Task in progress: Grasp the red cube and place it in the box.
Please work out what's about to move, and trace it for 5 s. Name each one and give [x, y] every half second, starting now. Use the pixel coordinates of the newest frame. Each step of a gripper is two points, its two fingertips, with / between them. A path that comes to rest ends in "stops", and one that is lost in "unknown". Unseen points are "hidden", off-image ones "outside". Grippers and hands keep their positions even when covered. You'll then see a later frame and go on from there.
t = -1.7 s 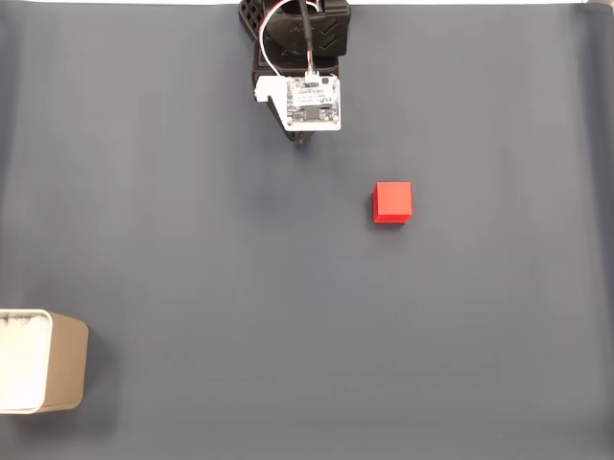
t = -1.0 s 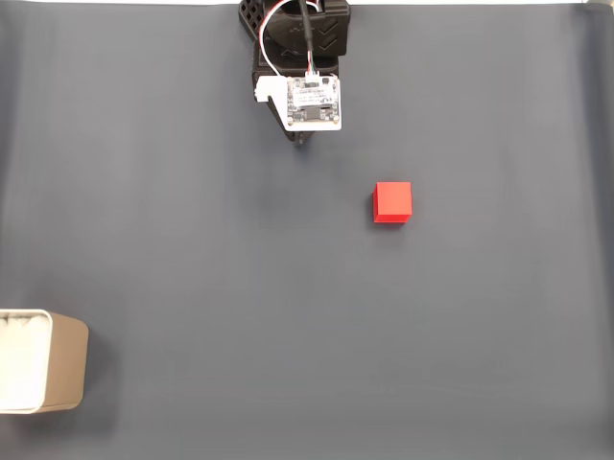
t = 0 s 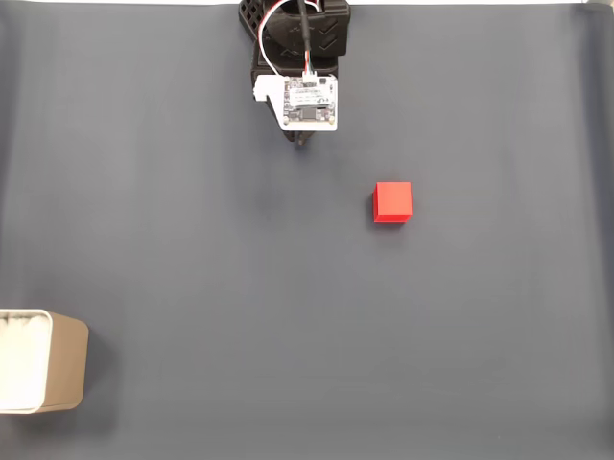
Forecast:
black robot gripper: [292, 142]/[300, 145] [291, 148]/[301, 151] [290, 154]/[301, 157] [295, 157]/[310, 160] [323, 148]/[352, 149] [341, 146]/[392, 143] [346, 154]/[422, 142] [352, 163]/[448, 143] [362, 176]/[456, 156] [367, 190]/[459, 169] [370, 202]/[460, 185]

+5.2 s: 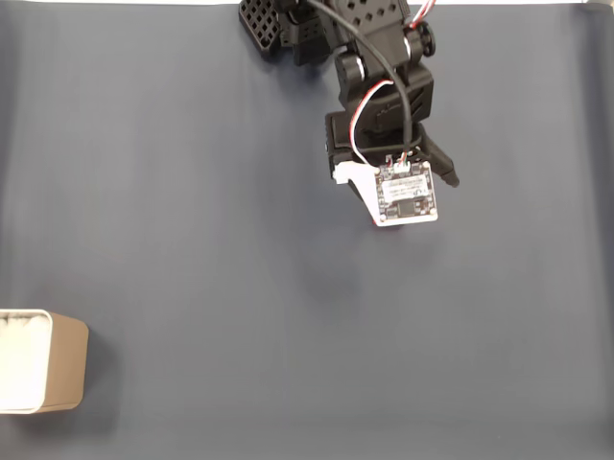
red cube: [392, 202] hidden hidden hidden hidden [383, 200] [328, 207] [269, 213] [209, 240] [148, 273] [87, 306]
black robot gripper: [367, 203]/[457, 186] [367, 207]/[451, 192] [366, 206]/[430, 198] [366, 206]/[409, 202] [367, 206]/[409, 202] [365, 202]/[406, 198] [308, 205]/[351, 208] [248, 208]/[296, 219] [189, 232]/[238, 251] [129, 261]/[178, 288] [69, 290]/[118, 325]

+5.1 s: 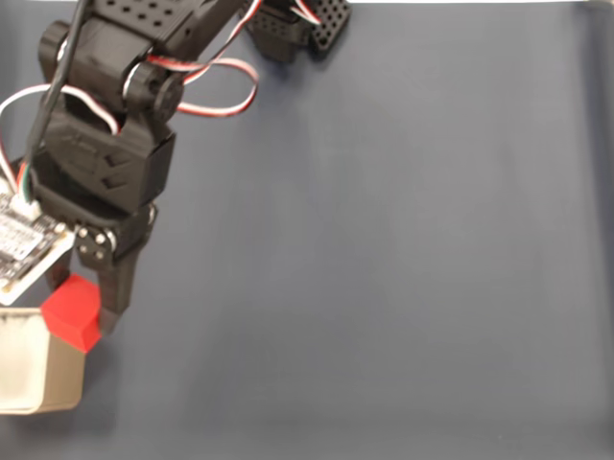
red cube: [75, 312] [32, 334] [5, 347] [1, 351] [0, 352] [0, 354] [0, 354] [17, 355] [26, 372] stops
black robot gripper: [57, 296]/[106, 333] [15, 318]/[61, 356] [1, 331]/[27, 371] [0, 335]/[19, 375] [0, 336]/[15, 377] [0, 338]/[14, 379] [0, 338]/[13, 379] [0, 339]/[46, 397] [0, 340]/[67, 408] [0, 357]/[40, 412] [35, 367]/[42, 396]

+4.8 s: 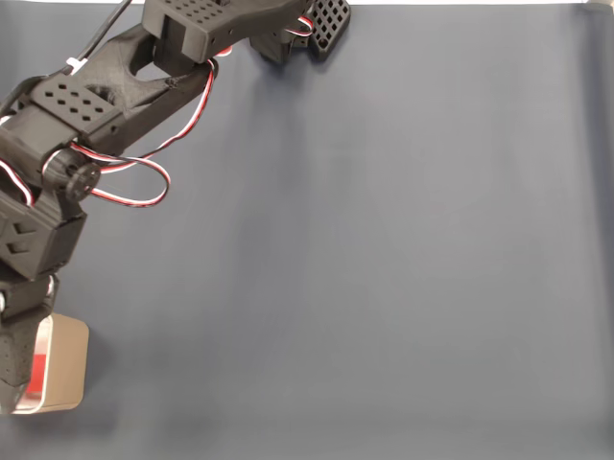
black robot gripper: [0, 379]/[6, 413] [88, 351]/[97, 372] [179, 317]/[190, 326] [276, 260]/[288, 264] [294, 211]/[305, 214] [293, 182]/[303, 185] [292, 164]/[301, 168] [291, 144]/[300, 148] stops

